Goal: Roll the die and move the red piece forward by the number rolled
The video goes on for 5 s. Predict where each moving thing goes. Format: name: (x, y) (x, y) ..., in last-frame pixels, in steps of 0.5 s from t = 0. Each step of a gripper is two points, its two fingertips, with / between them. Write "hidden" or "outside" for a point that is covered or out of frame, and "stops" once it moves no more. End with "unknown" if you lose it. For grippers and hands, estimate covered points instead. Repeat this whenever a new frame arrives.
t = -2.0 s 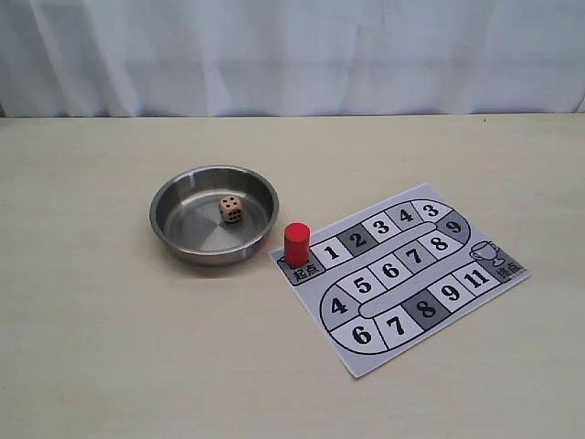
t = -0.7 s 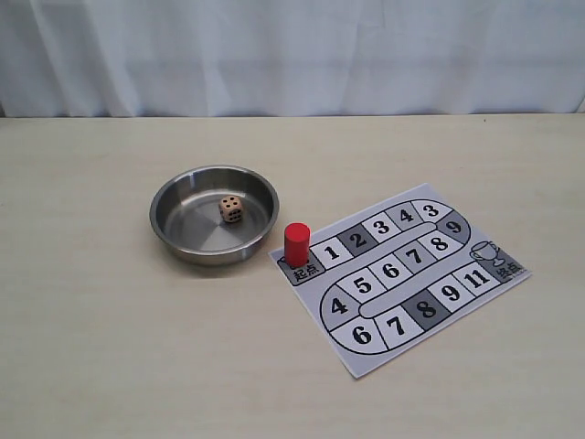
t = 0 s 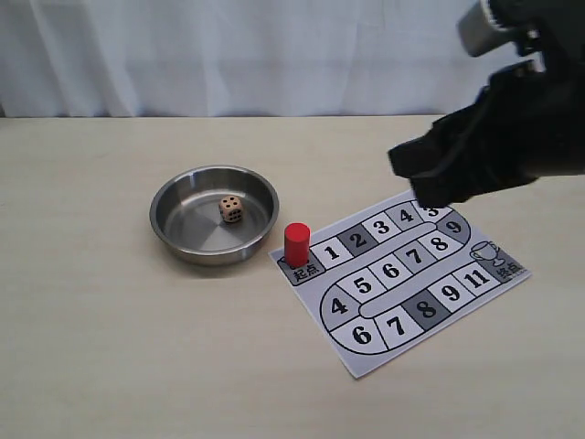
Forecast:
wooden die: (231, 209) (231, 209) (231, 209) (231, 209) (231, 209) (231, 209) (228, 203) (272, 196) (414, 212) (438, 264) (428, 306)
robot's right gripper: (398, 159)/(442, 133) (239, 177)/(277, 163) (218, 195)/(255, 182) (205, 193)/(240, 181) (209, 206)/(243, 194) (210, 209)/(243, 198) (214, 204)/(236, 197) (233, 188)/(257, 178) (392, 202)/(417, 195) (485, 265)/(514, 260) (391, 253)/(444, 250)

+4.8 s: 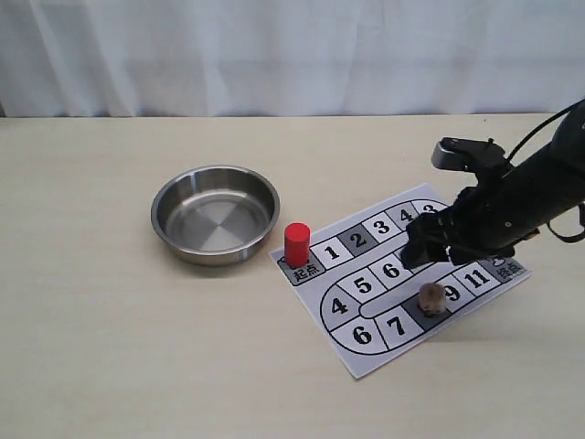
wooden die: (432, 299) (422, 316) (412, 333) (408, 340) stops
robot's right gripper: (408, 260)/(454, 258) (417, 262)/(475, 256) (448, 288)/(457, 287) (469, 320)/(472, 320) (447, 318)/(450, 316) (434, 344)/(437, 342) (437, 365)/(440, 363) (433, 368)/(436, 366) (395, 291)/(404, 285) (300, 236)/(342, 227) (277, 239)/(316, 226)

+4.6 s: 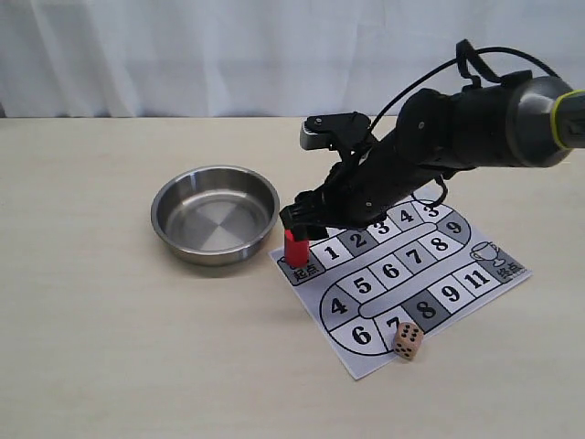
red cylindrical game piece: (297, 244) (304, 237) (311, 229) (322, 220) (326, 231) (345, 210) (356, 225) (369, 218) (384, 206) (399, 187) (403, 199)
robot's right gripper: (296, 234)/(337, 224) (277, 238)/(316, 225) (283, 236)/(309, 228) (306, 213)/(331, 206) (310, 227)/(335, 219) (329, 204)/(354, 196) (341, 222)/(366, 216) (364, 192)/(390, 186) (363, 205)/(388, 201) (385, 181)/(410, 174) (391, 198)/(416, 194)

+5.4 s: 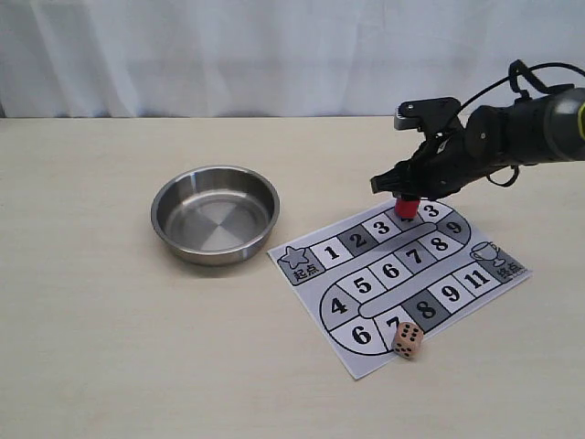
red cylindrical game piece: (409, 198) (422, 198) (441, 198) (459, 204) (461, 213) stops
robot's right gripper: (395, 190)/(421, 186) (418, 184)/(445, 182) (419, 188)/(445, 186) (450, 193)/(478, 191) (447, 206)/(474, 205) (437, 205)/(480, 203) (469, 184)/(477, 183) (505, 198)/(508, 198) (564, 245)/(568, 245) outside outside

